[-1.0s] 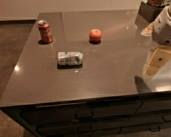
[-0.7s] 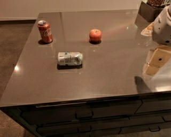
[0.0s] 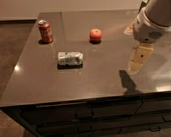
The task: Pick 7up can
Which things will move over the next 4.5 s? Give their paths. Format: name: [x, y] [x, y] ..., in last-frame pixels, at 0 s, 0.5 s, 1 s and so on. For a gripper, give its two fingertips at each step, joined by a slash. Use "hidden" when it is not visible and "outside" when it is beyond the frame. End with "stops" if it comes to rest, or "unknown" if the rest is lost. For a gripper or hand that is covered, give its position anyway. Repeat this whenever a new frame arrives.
silver and green 7up can: [70, 59] [70, 59] [70, 59] [70, 59] [70, 59] [70, 59] [70, 59] [70, 58] [72, 54] [73, 44]
robot gripper: [132, 73]/[125, 32] [116, 70]/[106, 33] [100, 68]/[90, 36] [91, 70]/[81, 40] [83, 71]/[77, 43] [76, 72]/[72, 45] [69, 72]/[67, 47] [67, 68]/[67, 52] [69, 62]/[69, 48] [70, 52]/[71, 39]

